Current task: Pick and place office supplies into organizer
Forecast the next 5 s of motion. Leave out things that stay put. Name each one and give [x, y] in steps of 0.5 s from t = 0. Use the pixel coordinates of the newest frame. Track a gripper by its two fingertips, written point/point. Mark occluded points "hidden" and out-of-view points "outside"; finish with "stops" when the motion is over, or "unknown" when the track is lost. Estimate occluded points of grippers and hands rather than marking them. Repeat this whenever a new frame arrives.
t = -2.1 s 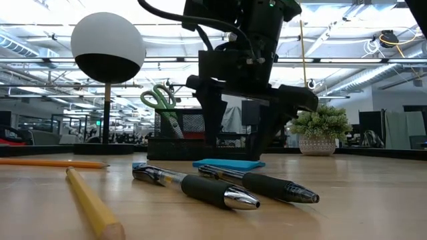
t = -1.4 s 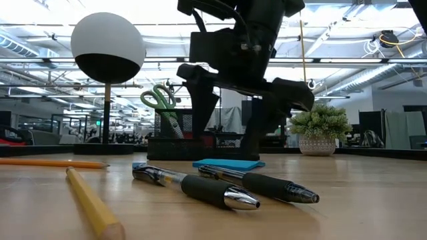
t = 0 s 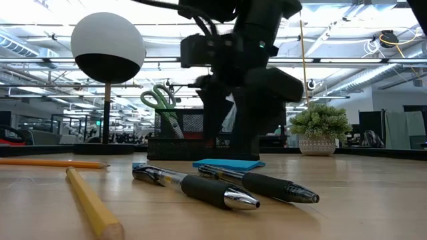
blue sticky note pad: [229, 164] [229, 164] [229, 164] [229, 164] [229, 164] [230, 163] [235, 163] [242, 163] [248, 163] stops
robot's right gripper: [227, 154]/[207, 141] [216, 146]/[213, 149] [237, 155]/[220, 151] [249, 180]/[230, 171] [245, 179]/[235, 175] [239, 177]/[239, 177] [236, 165]/[236, 165] [243, 162]/[243, 162] [230, 143]/[230, 143] [224, 139]/[224, 139] [229, 140]/[229, 140]

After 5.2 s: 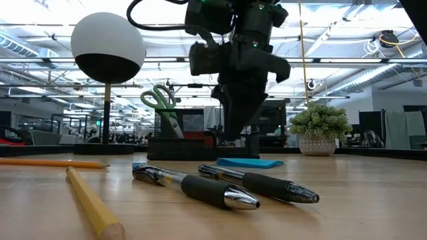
blue sticky note pad: [250, 163] [250, 163] [250, 163] [252, 163] [259, 163] [261, 162] [262, 162] [262, 162] [262, 162] [259, 162] [257, 162]
robot's right gripper: [229, 140]/[228, 140] [215, 140]/[209, 139] [217, 156]/[211, 154] [227, 167]/[222, 164] [226, 166]/[225, 166] [221, 160]/[220, 159] [234, 129]/[232, 131] [252, 133]/[256, 138] [257, 155]/[268, 159] [257, 162]/[269, 164] [272, 182]/[277, 171]

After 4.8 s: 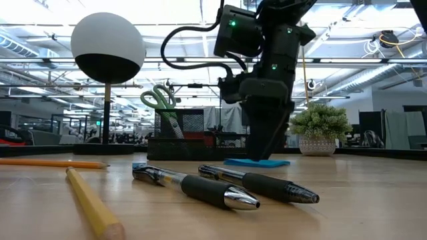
blue sticky note pad: [257, 163] [258, 159] [260, 155] [260, 141] [250, 122] [234, 109] [226, 114] [223, 121] [226, 135] [232, 150] [232, 150]
robot's right gripper: [269, 181]/[276, 174] [276, 181]/[279, 171] [276, 177]/[277, 174] [263, 146]/[263, 146] [250, 128]/[250, 128] [229, 108]/[229, 108] [224, 111]/[224, 111] [223, 125]/[223, 125] [224, 127]/[225, 126] [225, 127]/[226, 126] [207, 117]/[212, 119]

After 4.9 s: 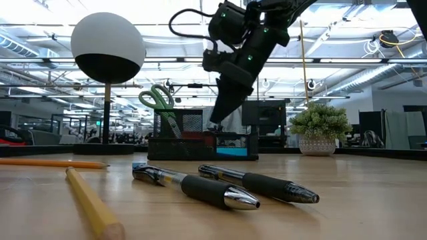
robot's left gripper: outside outside outside outside [121, 5]/outside [120, 38]/[103, 31] [116, 84]/[90, 82] [129, 86]/[100, 88] [127, 130]/[98, 137] [156, 103]/[124, 109] [150, 146]/[116, 152]
robot's right gripper: [211, 119]/[215, 120] [207, 116]/[212, 119] [215, 86]/[213, 101] [214, 51]/[203, 74] [209, 55]/[200, 76] [220, 47]/[223, 63] [245, 73]/[248, 81] [242, 72]/[245, 80] [239, 70]/[242, 78] stops

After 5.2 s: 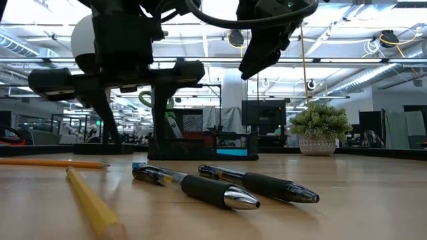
small blue and white eraser: [139, 166] [139, 166] [139, 166] [139, 166] [139, 166] [139, 166] [139, 166] [140, 162] [141, 153] [142, 145] [142, 139]
robot's left gripper: [157, 144]/[123, 151] [162, 144]/[128, 150] [156, 159]/[121, 165] [157, 167]/[123, 172] [145, 169]/[131, 171] [143, 170]/[135, 171] [145, 169]/[137, 170] [149, 163]/[142, 164] [143, 162]/[135, 163] [153, 139]/[146, 140] [144, 138]/[137, 138]
robot's right gripper: [239, 70]/[242, 78] [237, 69]/[240, 76] [237, 69]/[240, 76] [236, 68]/[239, 76] [235, 67]/[238, 75] [235, 67]/[238, 75] [235, 67]/[238, 75] [235, 67]/[238, 75] [233, 66]/[237, 73] [231, 64]/[234, 72] [229, 61]/[232, 70]

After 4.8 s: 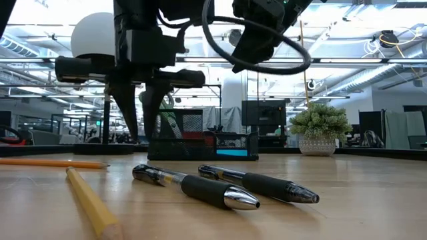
small blue and white eraser: [142, 139] [152, 124] [170, 101] [176, 101] [177, 102] [177, 103] [176, 103] hidden hidden hidden hidden
robot's left gripper: [145, 138]/[139, 138] [152, 126]/[147, 127] [176, 92]/[172, 93] [178, 99]/[175, 100] [178, 102]/[175, 103] [178, 103]/[175, 104] [177, 103]/[174, 104] [179, 103]/[169, 105] [177, 103]/[166, 105] [165, 100]/[151, 100] [161, 73]/[149, 68]
robot's right gripper: [230, 62]/[233, 70] [229, 60]/[232, 68] [234, 46]/[237, 56] [234, 45]/[237, 56] [234, 45]/[237, 56] [234, 46]/[237, 56] [234, 45]/[237, 56] [234, 45]/[237, 56] [234, 45]/[237, 56] [235, 56]/[237, 65] [230, 51]/[234, 62]

